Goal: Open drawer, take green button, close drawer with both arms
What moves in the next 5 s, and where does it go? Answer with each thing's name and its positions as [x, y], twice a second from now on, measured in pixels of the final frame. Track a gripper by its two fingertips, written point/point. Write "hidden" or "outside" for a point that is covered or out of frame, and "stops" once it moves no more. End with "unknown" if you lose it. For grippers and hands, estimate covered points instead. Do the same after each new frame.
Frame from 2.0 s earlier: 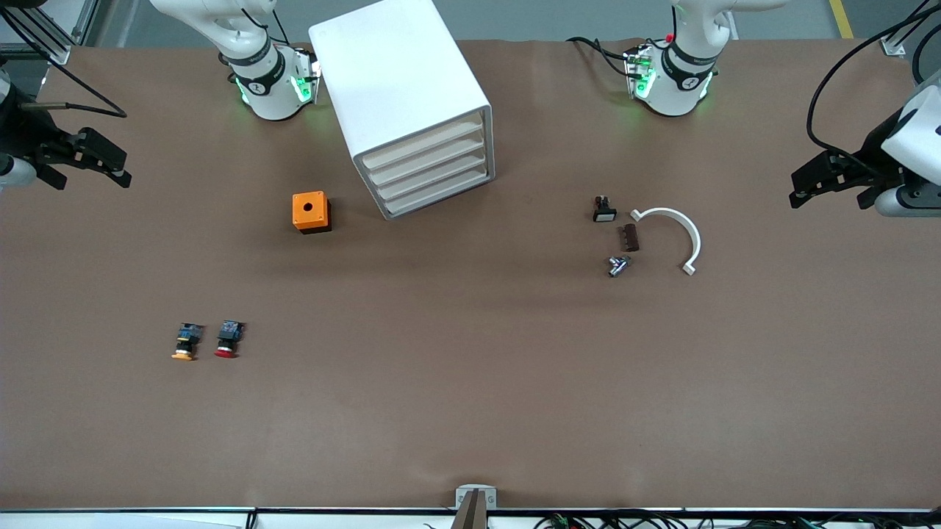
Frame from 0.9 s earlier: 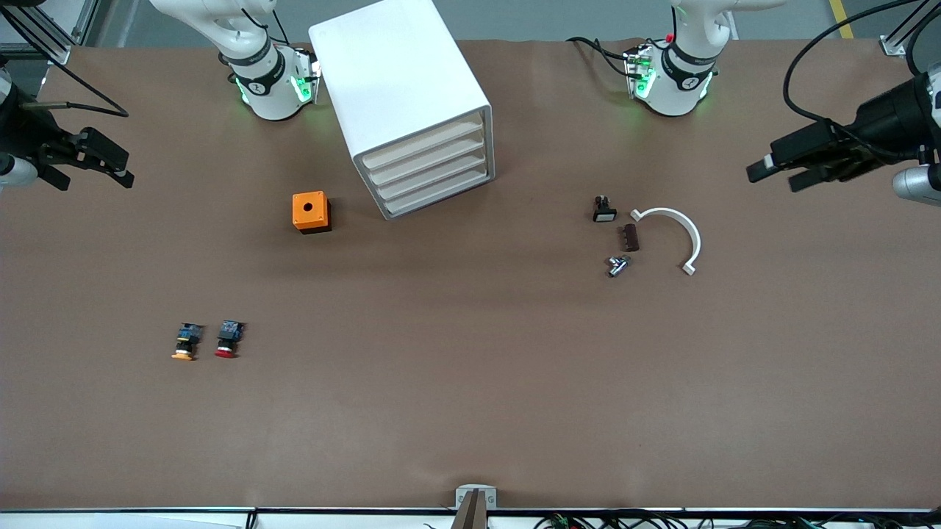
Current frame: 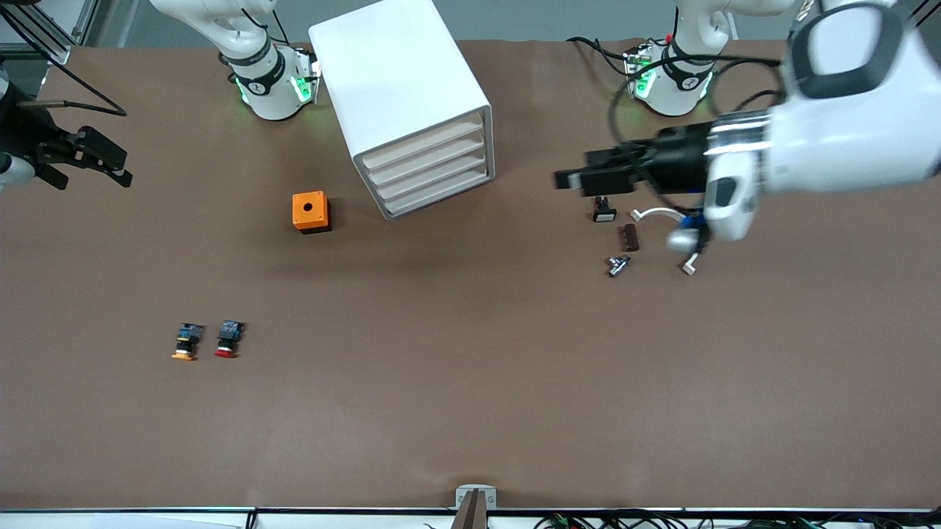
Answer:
white drawer: [419, 154] [419, 154] [419, 154] [419, 154] [419, 154] [419, 154] [419, 154] [419, 154] [419, 155] [423, 164] [435, 187]
robot's left gripper: [557, 179]/[585, 160] [469, 217]/[498, 178] [458, 247]/[474, 203] [464, 233]/[472, 193] [473, 214]/[473, 184] [470, 195]/[468, 175] [463, 179]/[461, 165] [460, 160]/[458, 152] [460, 155]/[459, 153] [469, 174]/[469, 172] [480, 207]/[480, 204]
robot's right gripper: [69, 185]/[128, 182] [68, 186]/[127, 184] [92, 214]/[147, 212] [102, 238]/[154, 238] [101, 238]/[154, 239] [121, 233]/[169, 243] [131, 231]/[177, 244] [138, 233]/[185, 247] [141, 238]/[187, 252] [203, 257]/[244, 277] [286, 267]/[322, 291]

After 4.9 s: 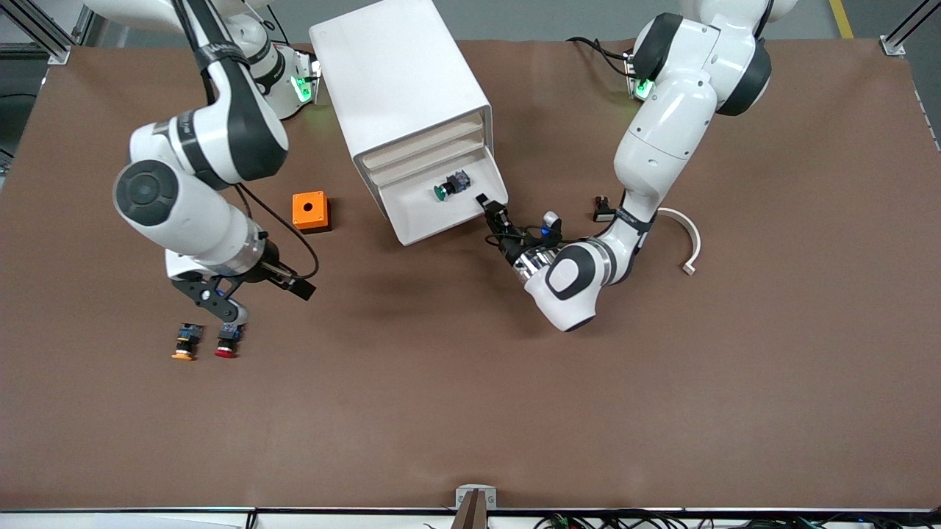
white drawer: [432, 181] [442, 202] stops
green push button: [451, 185] [461, 208] [462, 209] [462, 209] [462, 209] [462, 209] [462, 209] [465, 213] [429, 251] [336, 313] [292, 340]
robot's left gripper: [478, 198]/[478, 196] [486, 226]/[485, 222] [486, 250]/[484, 230] [490, 277]/[499, 242] [513, 283]/[532, 242] [568, 270]/[597, 233] [626, 225]/[662, 195] [667, 197]/[706, 173] [707, 188]/[746, 167] [763, 175]/[810, 160] [770, 182]/[822, 169]
robot's right gripper: [271, 268]/[308, 292] [340, 253]/[375, 279] [401, 230]/[432, 258] [430, 207]/[457, 236] [445, 195]/[470, 224] [455, 192]/[478, 220] [459, 198]/[475, 216] [459, 209]/[470, 221] [422, 245]/[437, 255] [334, 298]/[351, 306] [290, 328]/[307, 333]

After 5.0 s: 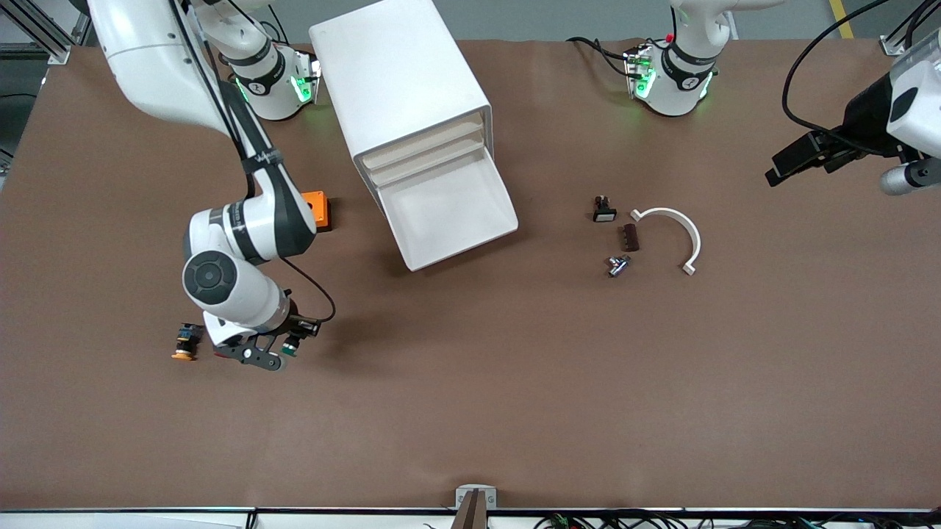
green push button: [294, 339] [276, 343] [269, 341] stops
robot's left gripper: [771, 181]/[823, 168] [784, 200]/[842, 192] [793, 201]/[853, 198] [792, 198]/[852, 195] [789, 210]/[848, 207] [786, 214]/[844, 212] [766, 222]/[823, 220] [645, 268]/[693, 260] [552, 279]/[594, 265] [497, 278]/[533, 259] [472, 270]/[506, 252]
robot's right gripper: [293, 325]/[310, 330] [268, 340]/[285, 343] [258, 336]/[275, 337] [261, 333]/[277, 334] [256, 331]/[282, 332] [230, 328]/[270, 330] [165, 286]/[213, 288] [104, 250]/[157, 254] [101, 246]/[155, 249] [85, 244]/[142, 247] [76, 218]/[134, 221]

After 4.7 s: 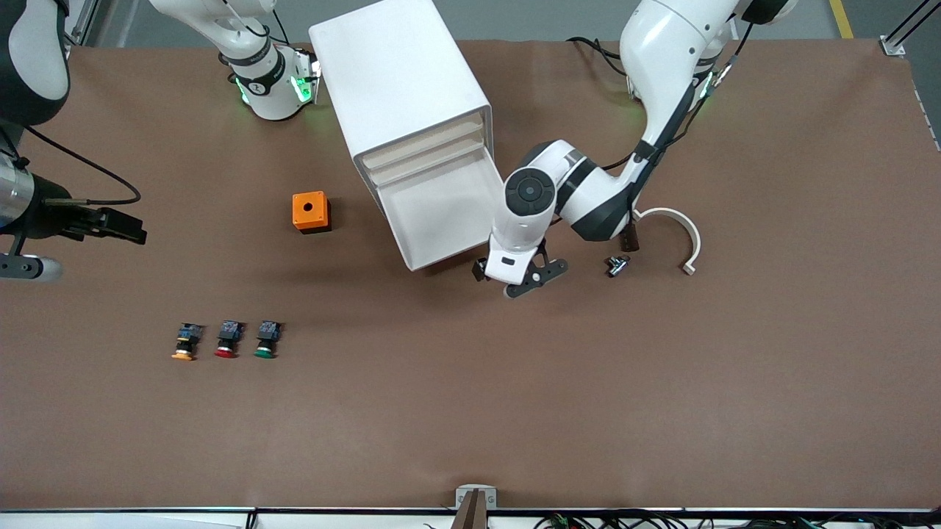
white drawer: [443, 204] [440, 199] [438, 193] [432, 181] [424, 166] [420, 157] stops
robot's left gripper: [487, 276]/[523, 258] [465, 267]/[499, 250] [450, 254]/[484, 237] [436, 238]/[470, 221] [425, 222]/[456, 203] [416, 209]/[446, 189] [413, 203]/[443, 183] [411, 217]/[442, 195] [500, 196]/[543, 174] [666, 170]/[719, 154] [746, 183]/[801, 173]
robot's right gripper: [86, 236]/[142, 239] [73, 211]/[131, 214] [70, 197]/[125, 201] [77, 186]/[133, 188] [83, 186]/[140, 187] [79, 185]/[137, 186] [65, 188]/[125, 190] stops

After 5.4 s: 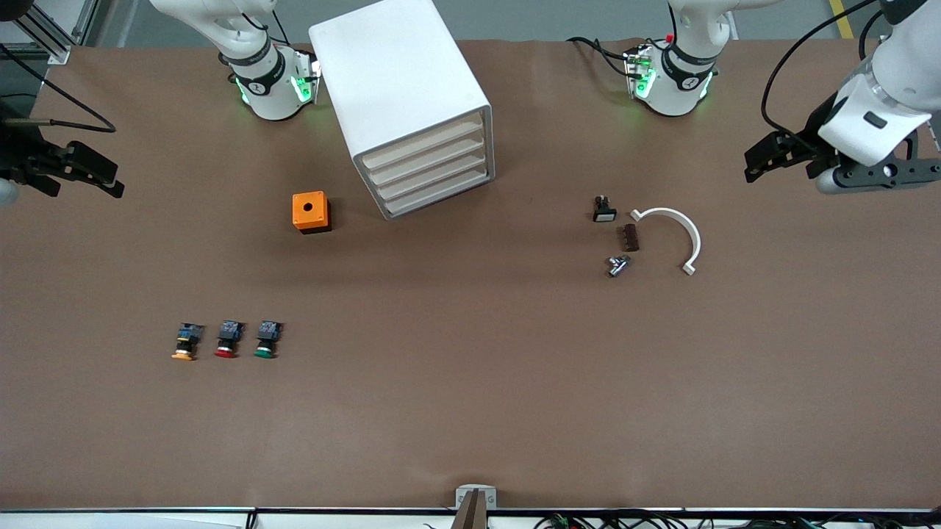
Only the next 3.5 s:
robot's left gripper: [750, 178]/[806, 174] [775, 173]/[835, 174] [789, 196]/[849, 196] [795, 199]/[855, 199] [802, 199]/[861, 199] [803, 202]/[862, 201] stops

